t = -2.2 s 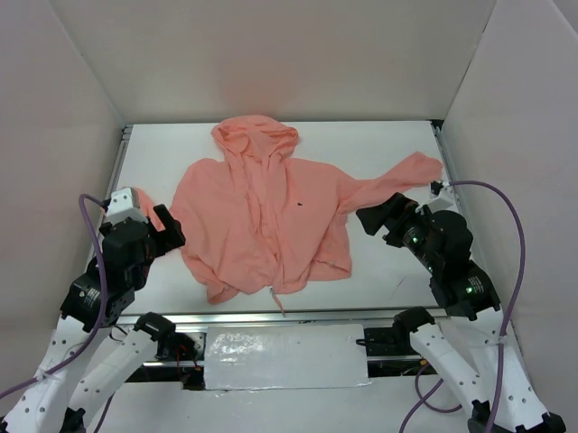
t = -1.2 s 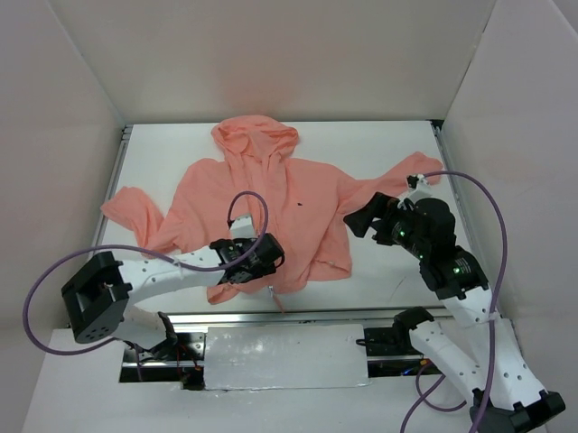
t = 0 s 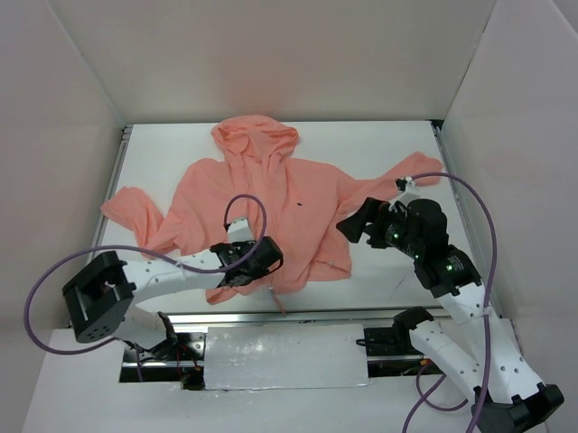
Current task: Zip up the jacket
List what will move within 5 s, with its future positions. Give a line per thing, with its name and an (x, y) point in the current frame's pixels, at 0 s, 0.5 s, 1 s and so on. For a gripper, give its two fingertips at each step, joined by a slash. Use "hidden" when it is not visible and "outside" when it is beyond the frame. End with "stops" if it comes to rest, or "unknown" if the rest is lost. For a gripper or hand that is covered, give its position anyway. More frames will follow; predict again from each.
robot's left gripper: (256, 267)/(256, 267) (246, 263)/(246, 263) (252, 268)/(252, 268) (247, 270)/(255, 269) (248, 280)/(263, 279) (253, 275)/(264, 276) (251, 272)/(258, 273) (255, 275)/(255, 275) (255, 273)/(255, 273) (255, 274)/(257, 274) (257, 275)/(261, 276)
robot's right gripper: (337, 224)/(361, 228) (279, 255)/(295, 252) (251, 265)/(260, 263) (252, 263)/(252, 263) (253, 259)/(253, 259) (250, 254)/(250, 254) (250, 255)/(250, 255) (248, 260)/(251, 261) (250, 265)/(250, 265) (254, 269)/(254, 269) (255, 270)/(255, 270)

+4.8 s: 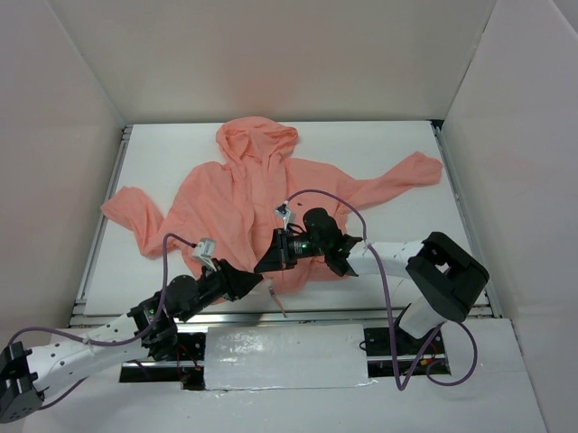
robot's left gripper: (256, 274)/(261, 275) (259, 276)/(261, 276) (259, 276)/(259, 276) (247, 275)/(248, 275) (225, 269)/(226, 269) (216, 269)/(216, 269) (217, 270)/(217, 270) (218, 270)/(218, 270) (218, 271)/(219, 271) (224, 270)/(224, 270) (255, 258)/(255, 258)
robot's right gripper: (254, 270)/(254, 270) (253, 268)/(253, 268) (252, 267)/(256, 267) (277, 257)/(290, 255) (280, 287)/(296, 279) (277, 287)/(292, 282) (277, 285)/(292, 282) (277, 289)/(290, 286) (281, 288)/(281, 288) (282, 262)/(282, 262) (288, 269)/(288, 269)

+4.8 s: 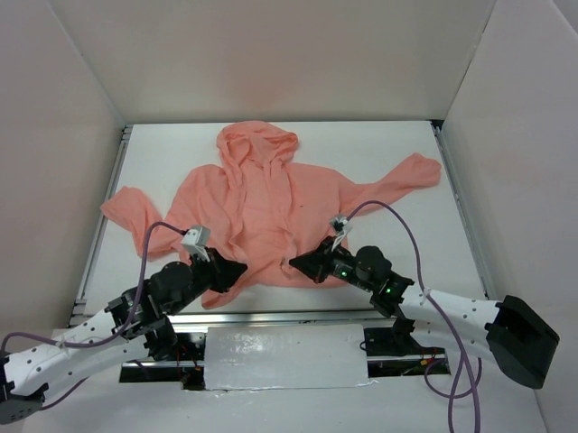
salmon-pink hooded jacket: (265, 215) (266, 228) (266, 231) (266, 219) (266, 201) (264, 204) stops
robot's left gripper: (245, 264)/(245, 264) (271, 260)/(271, 261) (257, 253)/(257, 253) (228, 255)/(228, 255) (214, 224)/(214, 224) (233, 229)/(234, 229) (238, 236)/(238, 236) (233, 236)/(233, 236) stops
robot's right gripper: (289, 260)/(289, 260) (288, 281)/(288, 281) (279, 271)/(279, 271) (281, 292)/(281, 292) (283, 230)/(283, 230) (289, 285)/(289, 285) (285, 286)/(297, 279) (291, 287)/(304, 276) (288, 292)/(297, 279) (286, 294)/(293, 285) (285, 292)/(293, 284)

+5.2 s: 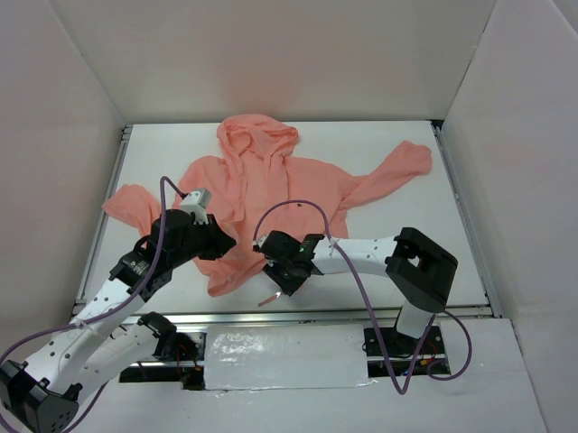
salmon-pink hooded jacket: (263, 206) (263, 206) (263, 206) (263, 213) (264, 217) stops
robot's left gripper: (233, 240)/(234, 240) (233, 240)/(234, 240) (244, 245)/(244, 245) (261, 232)/(262, 232) (265, 238)/(265, 238) (265, 240)/(265, 240) (266, 240)/(267, 240) (266, 241)/(267, 242) stops
robot's right gripper: (286, 291)/(291, 286) (289, 285)/(289, 285) (275, 250)/(275, 250) (279, 253)/(279, 253) (279, 252)/(279, 252) (281, 248)/(281, 248) (281, 247)/(281, 247) (282, 247)/(282, 247) (279, 250)/(279, 250) (281, 245)/(281, 245) (281, 241)/(281, 241)

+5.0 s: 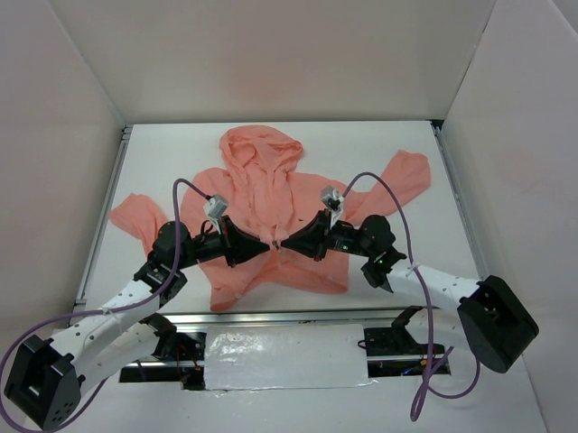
salmon-pink hooded jacket: (264, 219) (264, 220) (265, 221) (265, 219) (265, 209) (265, 200) stops
robot's left gripper: (268, 244)/(268, 245) (239, 227)/(240, 227) (215, 232)/(215, 232) (214, 235)/(215, 235) (213, 234)/(214, 234) (214, 235)/(215, 235) (218, 235)/(219, 235) stops
robot's right gripper: (281, 240)/(281, 240) (271, 259)/(271, 259) (273, 284)/(290, 278) (299, 256)/(319, 265) (305, 198)/(329, 206) (302, 205)/(326, 205) (306, 262)/(323, 258) (306, 267)/(306, 267) (287, 262)/(287, 262) (282, 259)/(296, 262) (284, 274)/(295, 265)

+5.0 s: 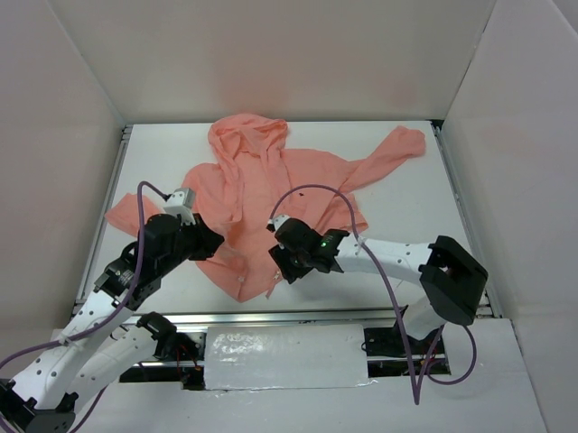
robot's left gripper: (221, 237)/(221, 237) (222, 237)/(222, 237) (222, 237)/(222, 237) (222, 237)/(222, 237) (222, 237)/(223, 237) (223, 238)/(223, 238) (232, 237)/(232, 237) (265, 238)/(265, 238) (276, 243)/(276, 243) stops
robot's right gripper: (285, 276)/(296, 267) (281, 270)/(291, 259) (282, 277)/(291, 267) (285, 273)/(286, 272) (283, 266)/(283, 266) (285, 268)/(285, 267) (283, 260)/(283, 260) (287, 250)/(287, 250) stops

